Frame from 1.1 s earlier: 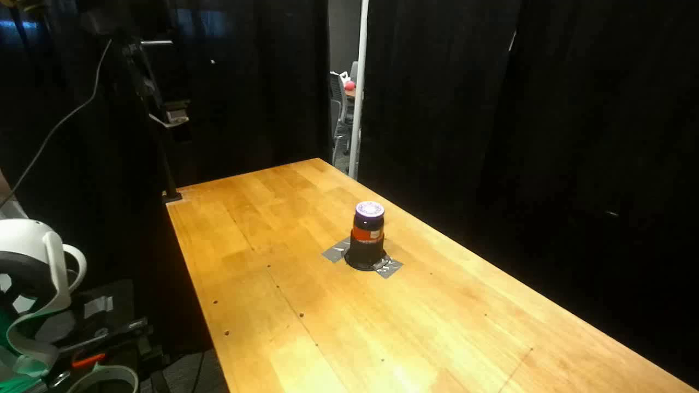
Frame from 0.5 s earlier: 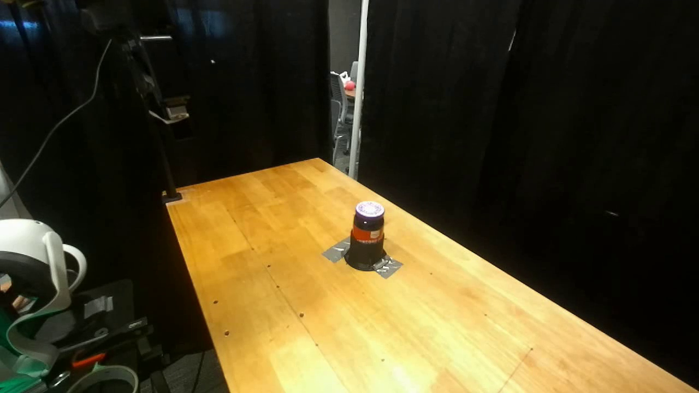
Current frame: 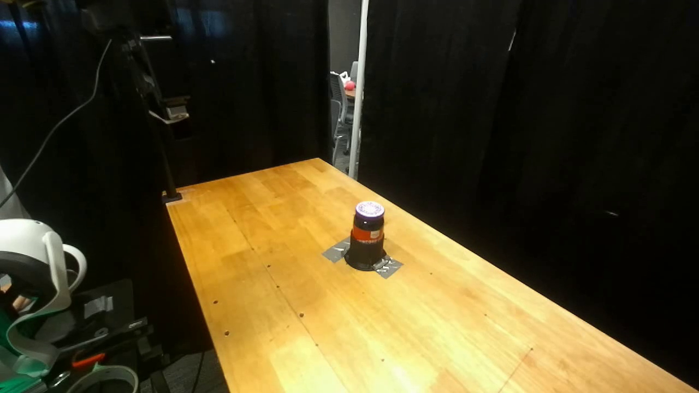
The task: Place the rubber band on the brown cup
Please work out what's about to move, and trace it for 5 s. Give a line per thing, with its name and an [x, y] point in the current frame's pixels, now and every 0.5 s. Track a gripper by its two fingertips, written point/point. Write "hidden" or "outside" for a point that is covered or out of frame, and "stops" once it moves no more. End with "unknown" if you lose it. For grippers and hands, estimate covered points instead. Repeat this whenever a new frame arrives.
thin rubber band: hidden hidden hidden hidden [377, 167] [386, 199] [380, 214] [374, 219] [365, 221] [359, 222] [359, 221]
gripper: [187, 137]/[170, 127] [189, 138]/[171, 128] [247, 127]/[227, 119] [328, 145]/[309, 135] [381, 182]/[363, 169] [392, 211]/[375, 196] [389, 227]/[371, 211] [382, 232]/[364, 214] [367, 234]/[349, 215] [356, 237]/[345, 223] [344, 232]/[342, 230]

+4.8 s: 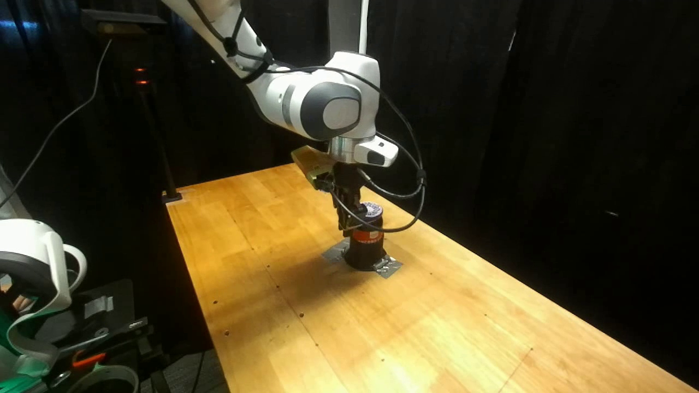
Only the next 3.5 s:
gripper: [348, 235]/[343, 228] [343, 227]/[342, 225] [375, 221]/[374, 219] [348, 222]/[347, 219] [340, 223]/[339, 220] [341, 217]/[341, 214] [333, 225]/[332, 216] [339, 225]/[335, 206]

